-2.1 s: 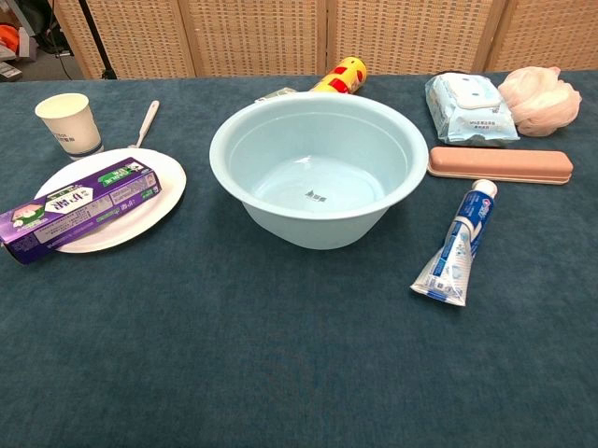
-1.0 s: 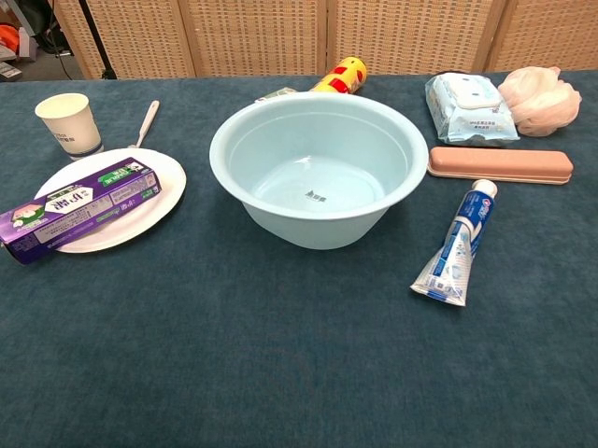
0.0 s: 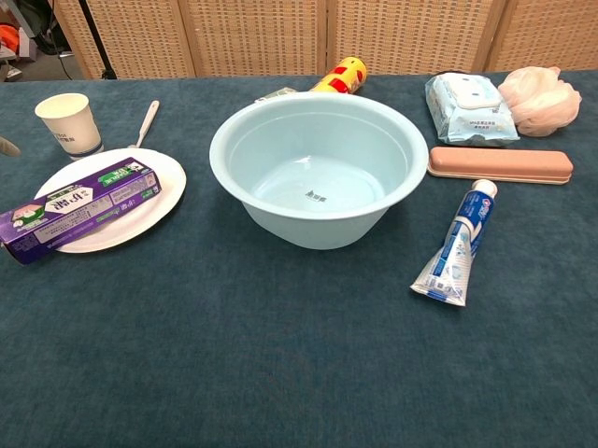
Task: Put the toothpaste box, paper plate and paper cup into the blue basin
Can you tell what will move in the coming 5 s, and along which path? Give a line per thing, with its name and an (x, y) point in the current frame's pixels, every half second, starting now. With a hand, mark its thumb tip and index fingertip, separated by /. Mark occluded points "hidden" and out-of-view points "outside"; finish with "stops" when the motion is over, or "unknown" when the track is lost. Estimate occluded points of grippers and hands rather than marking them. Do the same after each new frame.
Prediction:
purple toothpaste box: (79, 210) (79, 210) (79, 210) (80, 202) (81, 189) (109, 151) (168, 68) (278, 72) (304, 110) (266, 154) (273, 157)
white paper plate: (108, 201) (108, 201) (108, 201) (113, 196) (121, 189) stops
left robot hand: (0, 237)/(19, 154) (31, 243)/(51, 166) (54, 246)/(62, 176) (58, 241)/(62, 178) (56, 226)/(54, 169) (82, 193)/(79, 133) (135, 119)/(132, 42) (229, 119)/(240, 40) (259, 147)/(274, 77) (231, 143)/(251, 74) (136, 146)/(166, 73)

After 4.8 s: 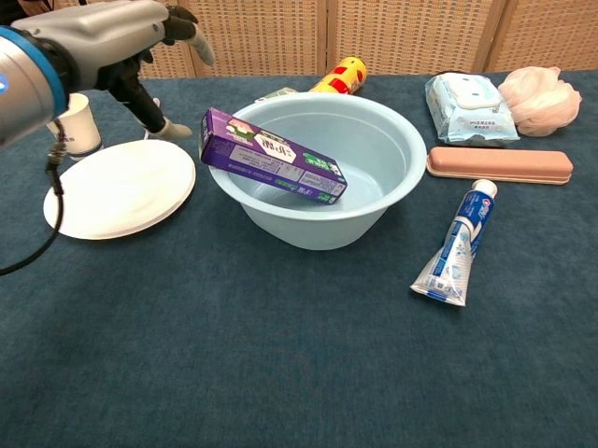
left robot hand: (190, 133)/(210, 63) (55, 165)/(101, 89) (12, 210)/(61, 140) (0, 237)/(48, 177) (8, 239)/(46, 192) (27, 238)/(53, 198) (46, 236)/(67, 199) (53, 236)/(74, 202) (56, 238)/(75, 205) (61, 233)/(76, 207) (61, 229)/(74, 211)

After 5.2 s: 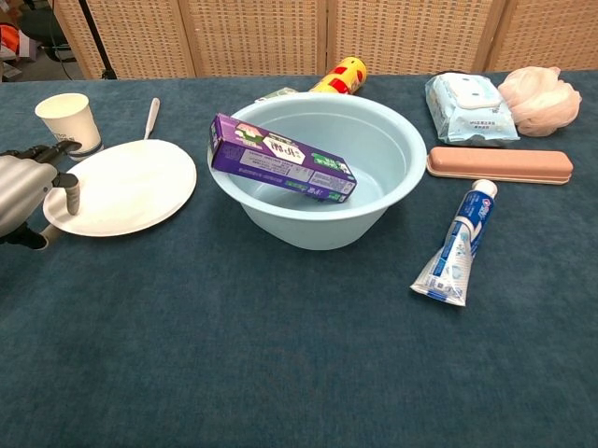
white paper plate: (120, 188) (118, 180) (116, 167) (117, 132) (125, 66) (193, 33) (258, 56) (298, 118) (315, 152) stops
left robot hand: (60, 227)/(73, 213) (55, 205)/(67, 195) (54, 177)/(61, 168) (55, 130)/(60, 121) (60, 57)/(64, 49) (121, 16)/(126, 8) (191, 39)/(195, 32) (225, 76)/(236, 43) (215, 91)/(232, 30) (149, 93)/(167, 27) (62, 103)/(91, 29)

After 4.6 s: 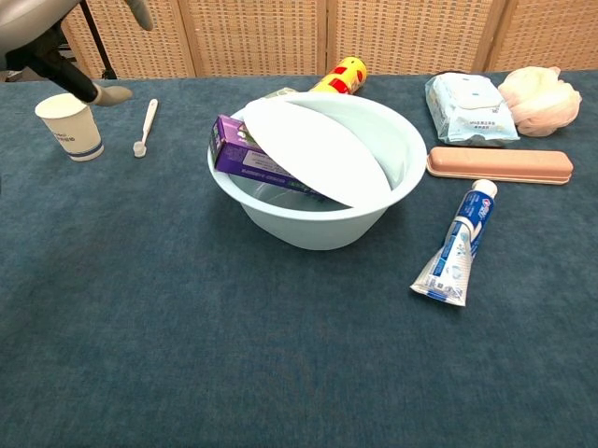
white paper cup: (72, 127) (72, 127) (72, 127) (72, 127) (72, 127) (73, 127) (74, 125) (78, 115) (109, 82) (207, 41) (281, 66)
left robot hand: (130, 93)/(149, 28) (45, 106)/(76, 29) (16, 111)/(47, 43) (0, 114)/(28, 61) (29, 137)/(63, 71) (46, 144)/(77, 86) (61, 141)/(87, 95) (71, 127)/(88, 85) (103, 95)/(119, 47) (197, 53)/(210, 7) (251, 71)/(276, 10)

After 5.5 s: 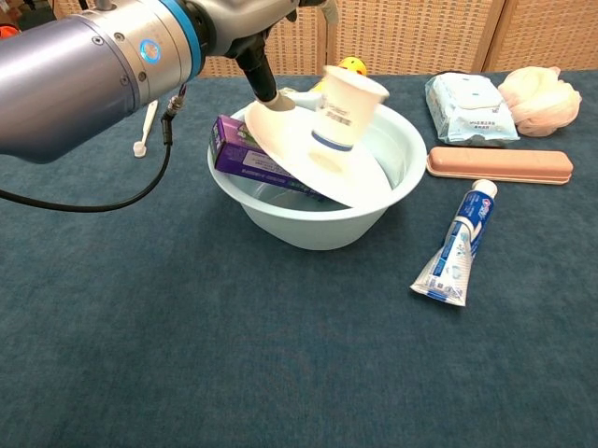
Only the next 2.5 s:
white paper cup: (347, 107) (379, 135) stops
left robot hand: (293, 105)/(334, 22) (215, 104)/(248, 13) (88, 106)/(116, 9) outside outside outside

